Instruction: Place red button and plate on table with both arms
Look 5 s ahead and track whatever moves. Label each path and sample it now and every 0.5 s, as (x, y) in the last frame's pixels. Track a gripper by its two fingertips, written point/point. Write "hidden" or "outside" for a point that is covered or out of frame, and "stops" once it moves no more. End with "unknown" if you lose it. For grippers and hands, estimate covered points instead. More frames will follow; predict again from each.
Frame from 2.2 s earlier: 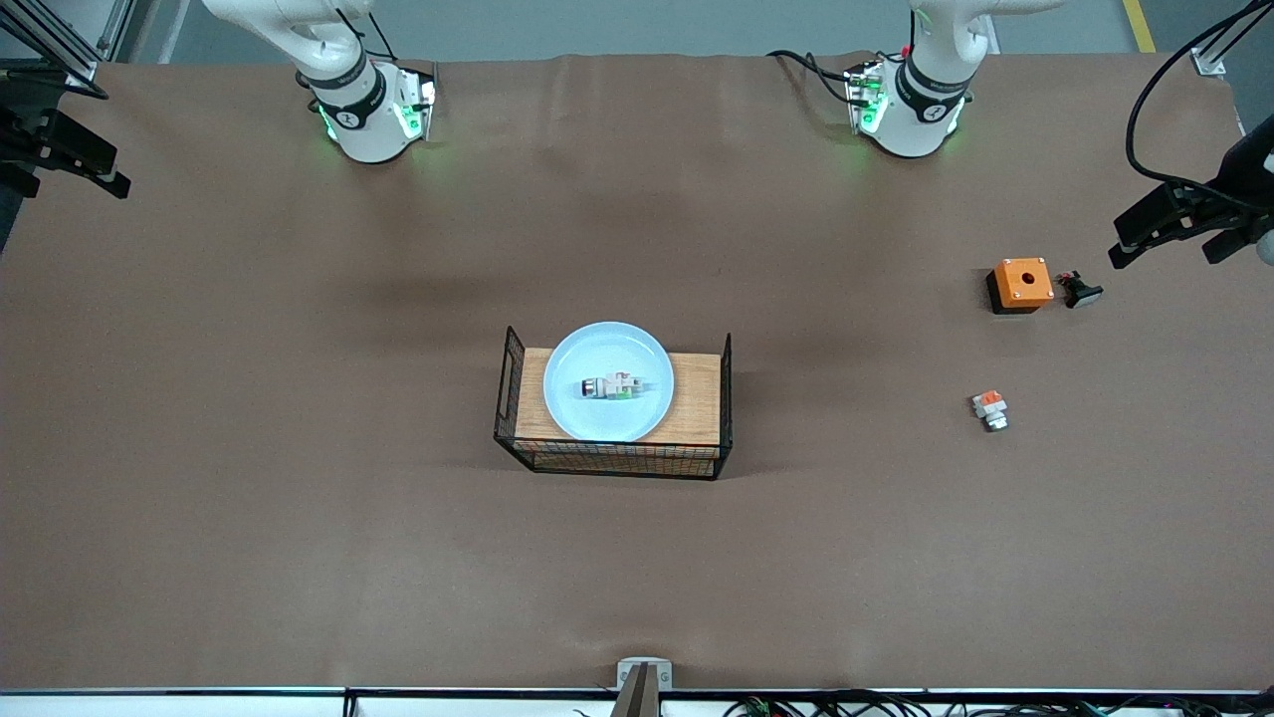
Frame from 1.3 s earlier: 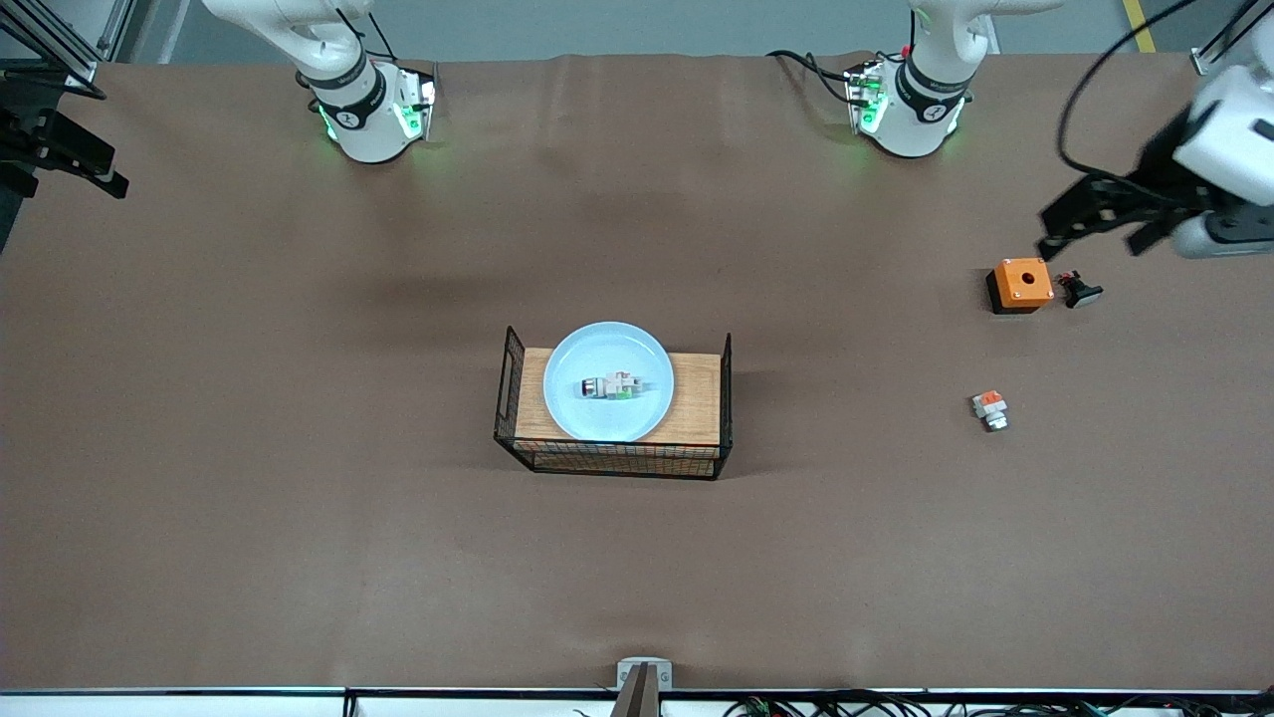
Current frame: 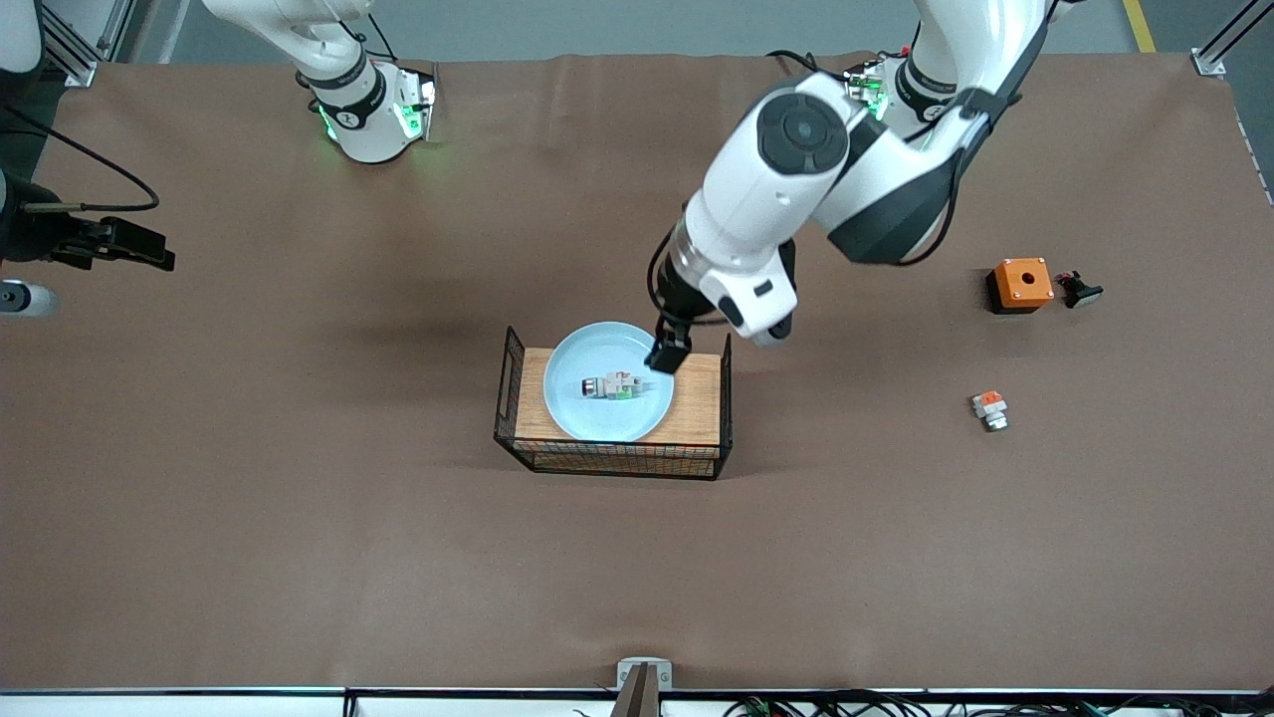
red button with grey-green body: (611, 386) (611, 386) (611, 386) (611, 386) (611, 386) (610, 385) (615, 366) (623, 344) (730, 302) (875, 266) (892, 296)
robot's left gripper: (652, 360)/(662, 297) (635, 411)/(627, 349) (612, 398)/(608, 339) (621, 401)/(617, 343) (629, 407)/(624, 351) (625, 394)/(622, 371) (620, 396)/(618, 375) (637, 361)/(640, 339) (741, 324)/(752, 304) (879, 291)/(899, 278) (913, 311)/(935, 306)
robot's right gripper: (93, 261)/(169, 262) (92, 287)/(164, 290) (89, 289)/(162, 291) (116, 292)/(190, 304) (143, 295)/(212, 321) (187, 272)/(248, 309) (310, 225)/(358, 278) (388, 222)/(420, 283) (495, 232)/(513, 290) (553, 258)/(564, 314) (575, 291)/(584, 345)

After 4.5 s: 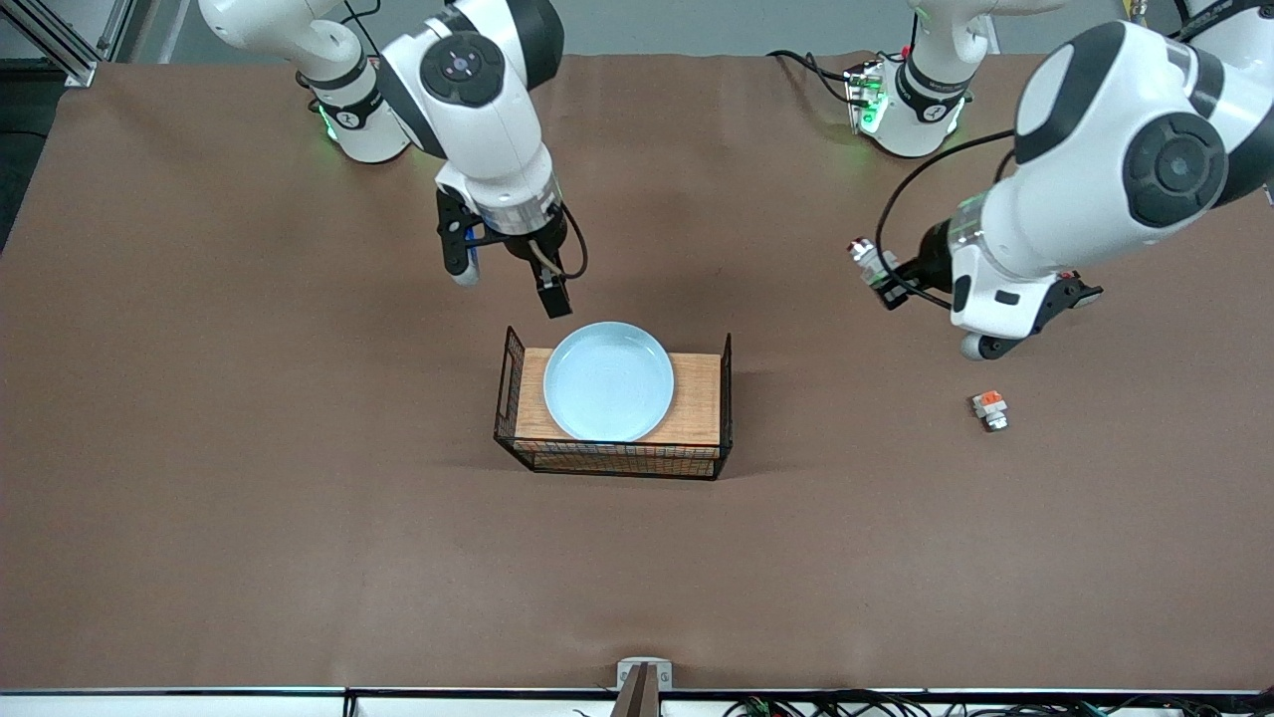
light blue plate: (609, 380) (609, 380) (609, 380) (609, 380) (609, 380) (610, 382) (617, 390) (627, 373) (625, 324) (506, 307) (299, 340)
red button with grey-green body: (874, 265) (891, 295) (909, 324) (913, 352) (912, 380) (907, 391) stops
robot's left gripper: (875, 291)/(894, 278) (912, 308)/(934, 303) (911, 347)/(932, 346) (906, 370)/(926, 370) (906, 394)/(925, 394) (898, 405)/(916, 405) (889, 410)/(927, 411) (911, 416)/(968, 417) (997, 384)/(1066, 383) (1080, 336)/(1157, 333) (1085, 327)/(1164, 324)
robot's right gripper: (551, 256)/(564, 312) (573, 290)/(582, 344) (596, 296)/(605, 347) (599, 304)/(607, 354) (597, 307)/(605, 356) (596, 314)/(604, 355) (602, 335)/(603, 339) (603, 326)/(604, 329) (618, 256)/(619, 259) (450, 258)/(452, 260) (229, 333)/(231, 334)

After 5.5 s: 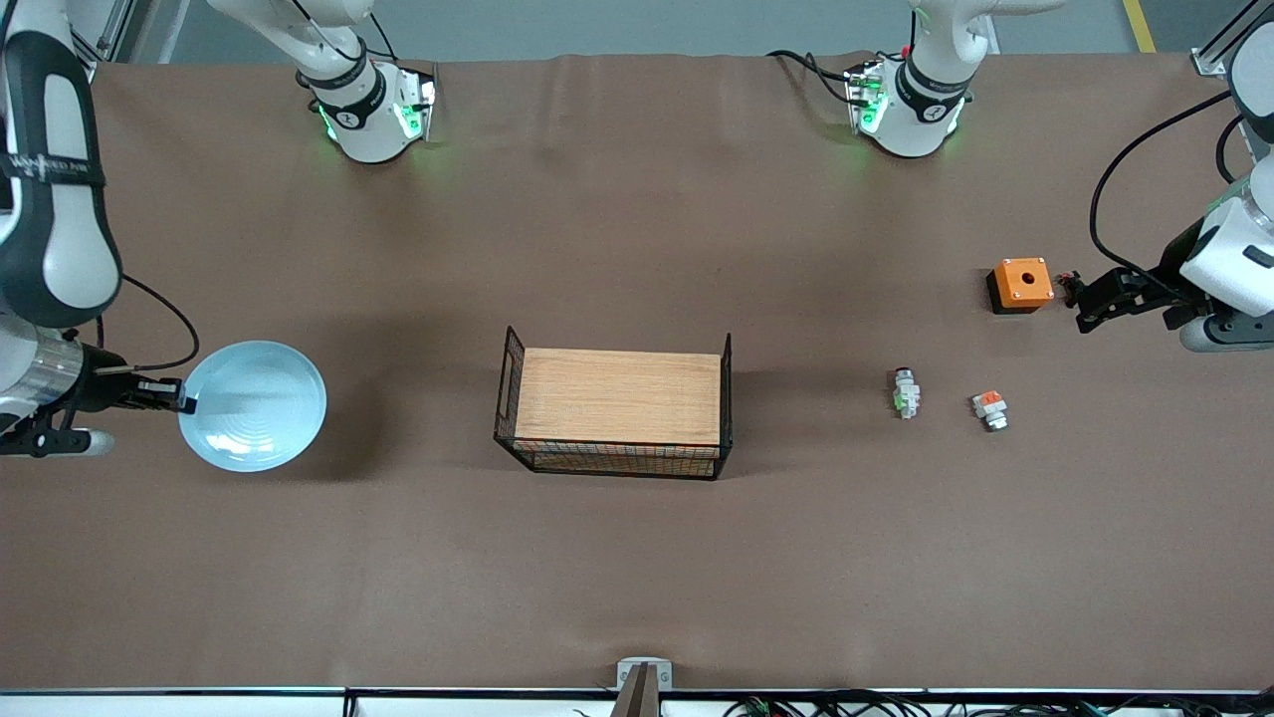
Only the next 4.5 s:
light blue plate: (253, 404) (274, 423) (297, 430) stops
robot's left gripper: (1084, 326)/(1164, 323) (1099, 317)/(1180, 312) (1126, 292)/(1214, 287) (1121, 304)/(1209, 300) (1115, 299)/(1202, 296) stops
robot's right gripper: (188, 406)/(190, 406) (219, 421)/(221, 421) (238, 433)/(250, 432) (203, 442)/(251, 433) (147, 360)/(209, 355) (73, 308)/(149, 309) (59, 298)/(137, 300) (44, 267)/(126, 267) (28, 217)/(113, 219) (28, 198)/(114, 200)

